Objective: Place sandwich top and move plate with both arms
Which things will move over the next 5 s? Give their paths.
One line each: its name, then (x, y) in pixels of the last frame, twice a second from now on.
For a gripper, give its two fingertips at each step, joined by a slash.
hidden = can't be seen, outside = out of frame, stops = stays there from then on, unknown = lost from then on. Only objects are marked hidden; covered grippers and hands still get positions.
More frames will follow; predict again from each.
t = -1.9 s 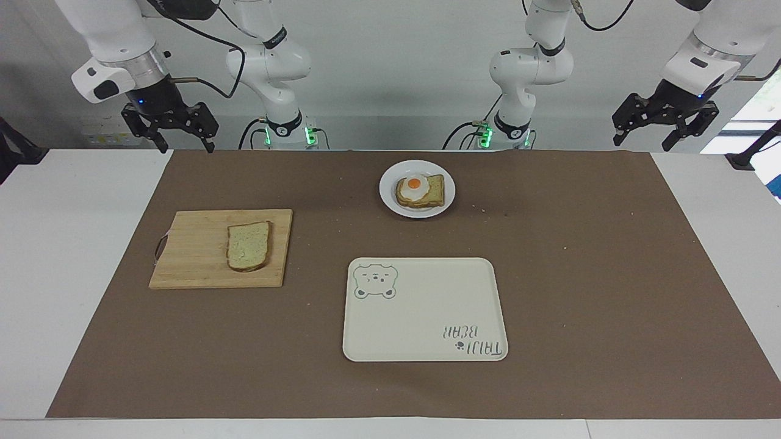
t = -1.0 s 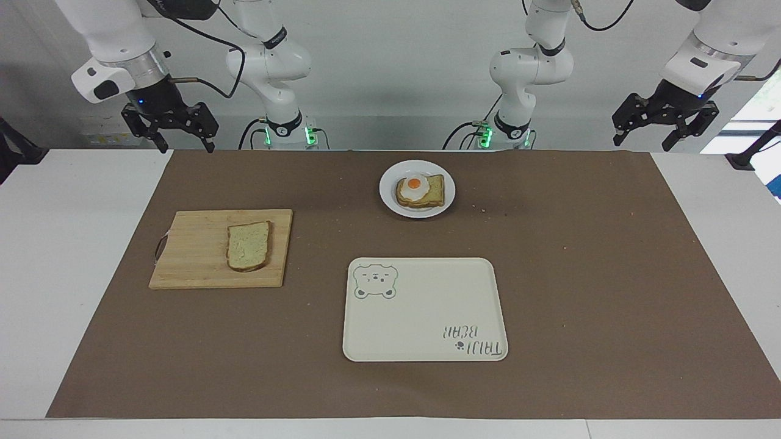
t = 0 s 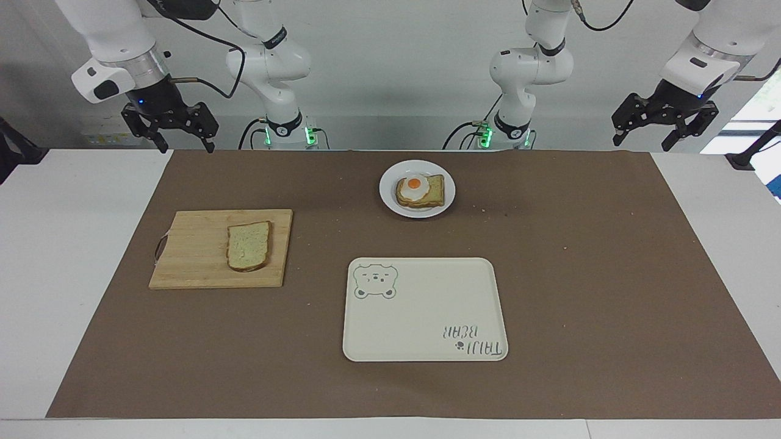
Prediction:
left gripper: (164, 151)/(211, 151) (164, 151)/(211, 151) (163, 152)/(211, 152) (161, 160)/(209, 160) (161, 169)/(209, 169) (162, 193)/(210, 193) (164, 214)/(211, 214) (191, 264)/(231, 265) (197, 262)/(235, 262) (207, 246)/(238, 244) (224, 243)/(240, 242)

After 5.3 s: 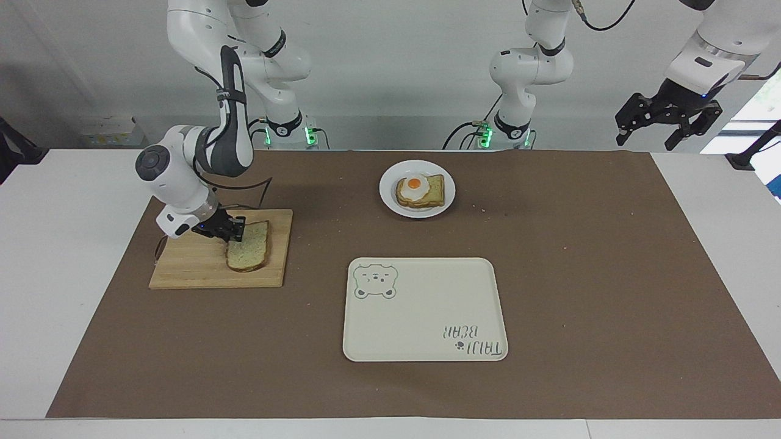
plain bread slice: (248, 245) (248, 249) (249, 247) (275, 226) (323, 209) (377, 192) (412, 184) stops
left gripper: (232, 241)/(240, 240) (229, 242)/(233, 240) (231, 234)/(235, 232) (256, 214)/(259, 212) (304, 199)/(308, 196) (359, 183)/(362, 181) (394, 174)/(398, 171) (400, 174)/(404, 171) (394, 184)/(403, 180) (376, 200)/(405, 192) (333, 228)/(369, 220)

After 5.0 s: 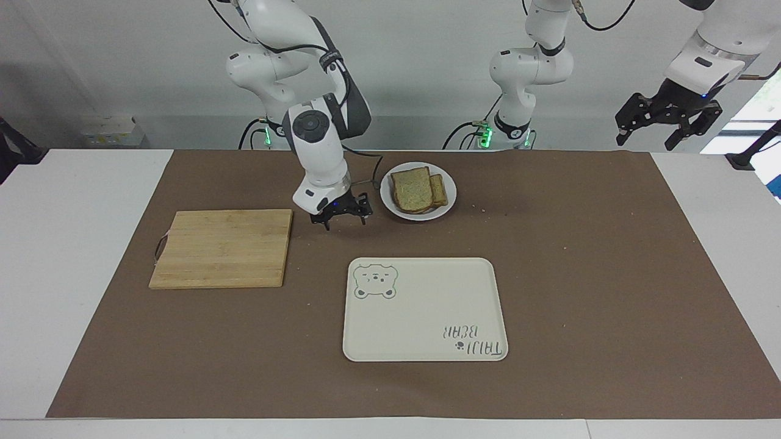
left gripper: (328, 230)/(365, 223) (276, 238)/(317, 237) (215, 221)/(257, 225) (177, 189)/(221, 194) (159, 163)/(205, 168) (160, 160)/(208, 164) (163, 159)/(211, 161) stops
right gripper: (620, 145)/(669, 150) (620, 145)/(668, 150) (613, 133)/(660, 138) (616, 131)/(662, 136) (580, 119)/(624, 129) (528, 138)/(567, 153) (491, 174)/(521, 188) (473, 189)/(489, 198) (465, 194)/(471, 201) (460, 198)/(466, 205) (455, 198)/(458, 205)

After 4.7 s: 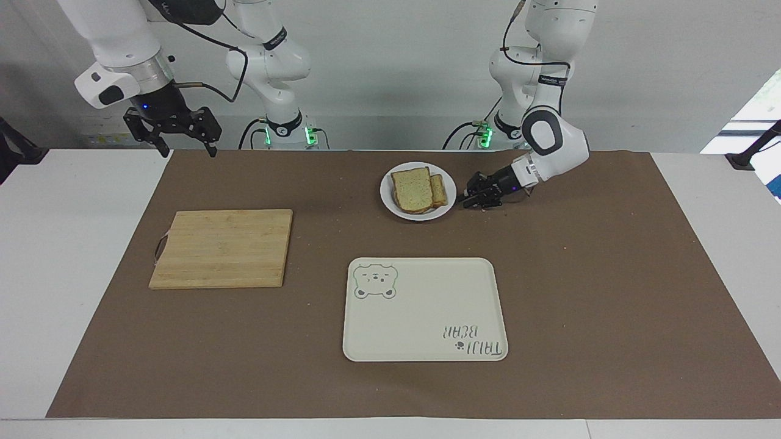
plain bread slice: (412, 189) (412, 189) (412, 189) (411, 189) (420, 197) (424, 226) (428, 266) (426, 299) stops
round white plate: (419, 191) (419, 191) (419, 191) (416, 190) (425, 199) (431, 227) (434, 266) (432, 298) stops
toast with fried egg: (422, 193) (422, 193) (422, 193) (421, 192) (429, 199) (436, 226) (439, 264) (438, 295) stops
right gripper: (459, 200)/(464, 206) (453, 197)/(457, 204) (452, 195)/(455, 199) (449, 193)/(452, 196) (460, 196)/(462, 200) (468, 223)/(470, 227) (474, 260)/(476, 263) (471, 289)/(474, 294) (477, 290)/(490, 300) (510, 263)/(546, 277) (569, 201)/(612, 212)

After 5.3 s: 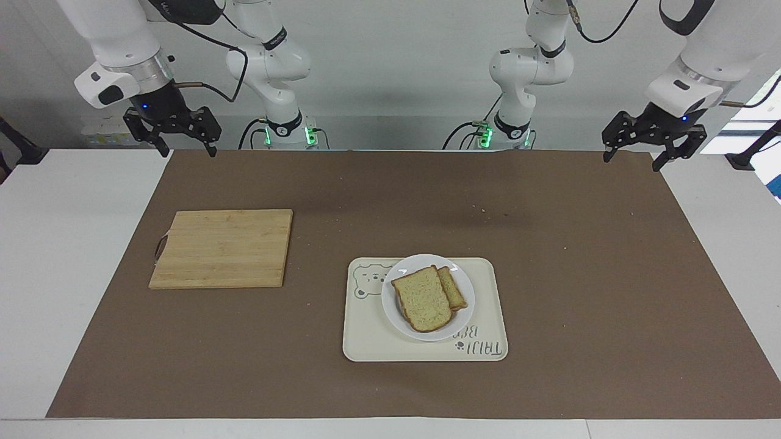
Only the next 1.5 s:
right gripper: (607, 161)/(655, 171) (614, 128)/(666, 138) (616, 127)/(668, 135) (612, 126)/(664, 132)

